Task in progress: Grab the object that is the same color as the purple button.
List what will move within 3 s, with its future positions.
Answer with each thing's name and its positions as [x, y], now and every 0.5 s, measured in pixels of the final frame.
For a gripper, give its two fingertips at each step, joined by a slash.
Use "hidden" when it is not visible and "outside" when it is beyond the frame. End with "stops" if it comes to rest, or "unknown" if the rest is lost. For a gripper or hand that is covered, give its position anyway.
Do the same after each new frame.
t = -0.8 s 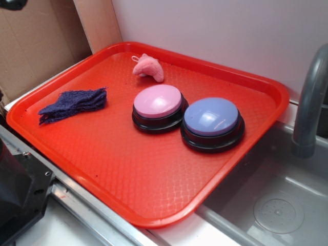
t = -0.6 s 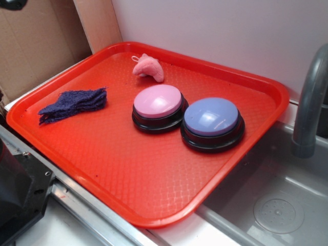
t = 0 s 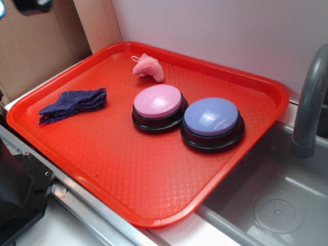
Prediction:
dark purple cloth: [75, 104] [75, 104] [75, 104] [76, 102] [77, 101] [75, 98] [71, 95]
robot's right gripper: [5, 22]/[43, 16] [31, 59]/[74, 47] [56, 90]/[87, 72] [71, 105]/[96, 86] [76, 114]/[98, 98] [80, 111]/[94, 101] [77, 100]/[90, 94]

